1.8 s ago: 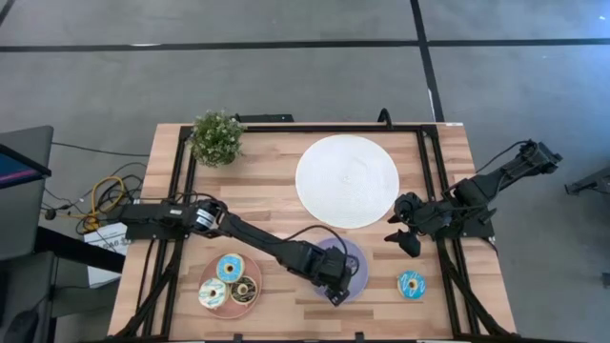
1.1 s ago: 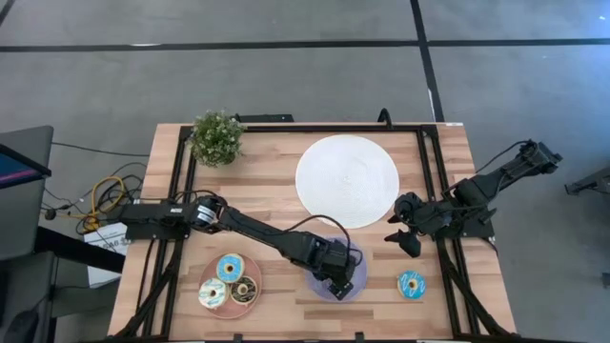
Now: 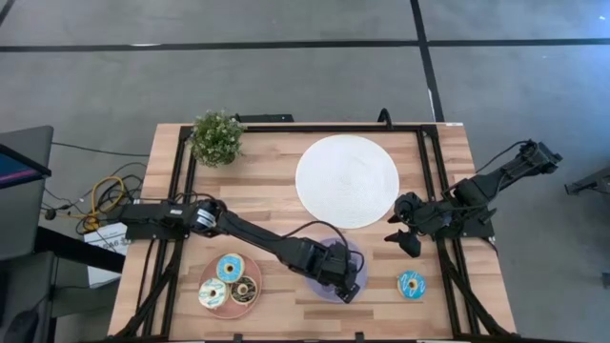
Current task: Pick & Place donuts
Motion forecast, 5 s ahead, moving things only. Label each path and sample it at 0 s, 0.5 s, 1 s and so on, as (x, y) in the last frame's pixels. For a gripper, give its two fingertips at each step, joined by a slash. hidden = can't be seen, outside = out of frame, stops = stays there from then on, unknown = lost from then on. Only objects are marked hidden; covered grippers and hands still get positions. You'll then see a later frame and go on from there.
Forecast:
robot's left gripper: (335, 273)/(350, 287) (341, 287)/(352, 297) (339, 286)/(350, 296) (339, 284)/(349, 294) (341, 285)/(352, 294) (339, 283)/(350, 292) (338, 284)/(349, 293) (337, 282)/(348, 291) (336, 282)/(346, 290) (345, 261)/(348, 266) (339, 265)/(339, 265)

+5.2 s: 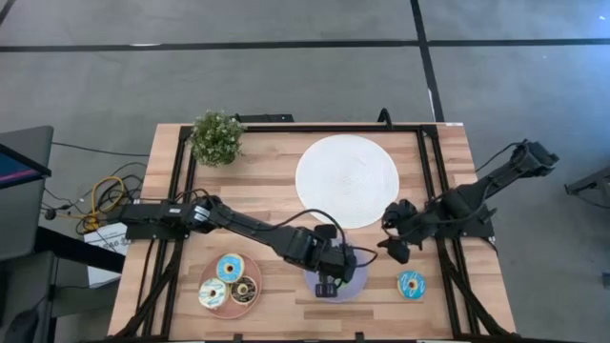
blue donut with white drizzle: (411, 284) (411, 284) (411, 284) (411, 284) (411, 284) (411, 284) (409, 284) (381, 276) (318, 266) (272, 274) (260, 289)
robot's left gripper: (339, 263)/(339, 264) (334, 268)/(334, 268) (305, 251)/(305, 251) (285, 232)/(285, 232) (284, 232)/(284, 232) (283, 233)/(283, 233) (281, 233)/(281, 233) (266, 222)/(266, 222) (253, 232)/(253, 232) (245, 213)/(245, 213) (239, 214)/(239, 214)
robot's right gripper: (379, 245)/(382, 229) (390, 250)/(398, 239) (402, 250)/(414, 240) (411, 281)/(420, 267) (413, 287)/(421, 271) (412, 287)/(418, 277) (413, 285)/(417, 279) (390, 272)/(394, 268) (322, 263)/(326, 258) (277, 271)/(282, 265) (263, 285)/(267, 280)

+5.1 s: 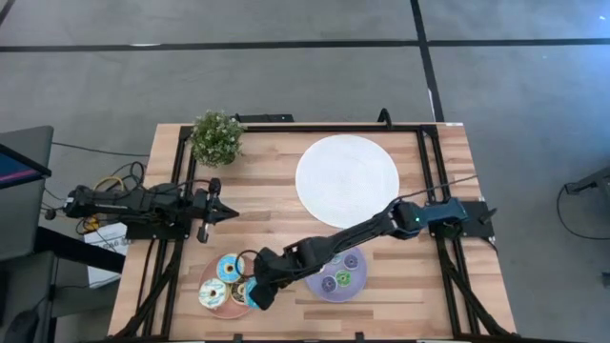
blue donut with white drizzle: (257, 293) (287, 276) (284, 268) stops
robot's left gripper: (239, 214)/(239, 214) (239, 214)/(239, 214) (239, 213)/(239, 213) (240, 205)/(239, 213) (247, 196)/(248, 207) (276, 218)/(273, 230) (291, 237)/(284, 247) (292, 252)/(286, 262) (289, 255)/(284, 264) (291, 257)/(286, 266) (289, 261)/(286, 266)
robot's right gripper: (262, 290)/(266, 284) (291, 272)/(296, 266) (283, 269)/(290, 260) (282, 262)/(289, 248) (324, 250)/(328, 235) (375, 261)/(378, 252) (388, 261)/(390, 255) (393, 267)/(395, 260) stops

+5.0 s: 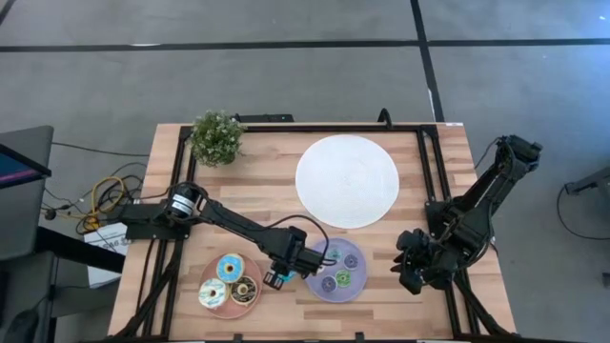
blue donut with white drizzle: (284, 268) (285, 275) (279, 286) (266, 296) (255, 300) (251, 297) (245, 292) (244, 291) (242, 290) stops
robot's left gripper: (289, 261)/(286, 266) (291, 263)/(288, 269) (284, 277)/(282, 283) (267, 286)/(265, 293) (258, 290)/(259, 297) (253, 287)/(254, 294) (248, 284)/(247, 291) (246, 284)/(245, 290) (246, 282)/(245, 288) (246, 279)/(244, 285) (243, 278)/(242, 285)

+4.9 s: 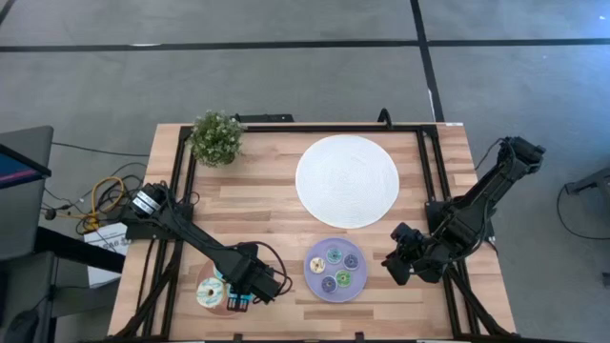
robot's left gripper: (243, 278)/(242, 285) (242, 277)/(241, 284) (240, 273)/(239, 280) (237, 273)/(237, 280) (237, 273)/(237, 279) (237, 269)/(237, 285) (233, 263)/(234, 281) (232, 263)/(233, 274) (227, 271)/(228, 277) (232, 272)/(233, 278) (233, 271)/(234, 278)

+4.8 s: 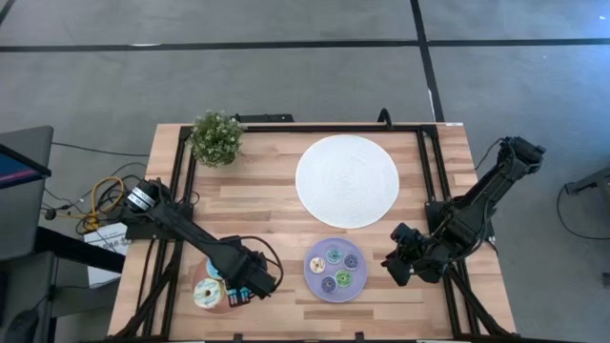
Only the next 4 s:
robot's left gripper: (232, 272)/(233, 278) (252, 266)/(253, 273) (322, 247)/(322, 250) (344, 219)/(344, 219) (299, 192)/(299, 192) (261, 201)/(261, 201) (245, 198)/(245, 198) (238, 197)/(238, 197) (238, 203)/(238, 203)
robot's right gripper: (382, 264)/(386, 259) (383, 263)/(386, 258) (385, 247)/(389, 241) (380, 231)/(380, 230) (373, 212)/(373, 212) (356, 194)/(356, 194) (353, 190)/(353, 190) (353, 186)/(353, 186) (352, 183)/(352, 183)

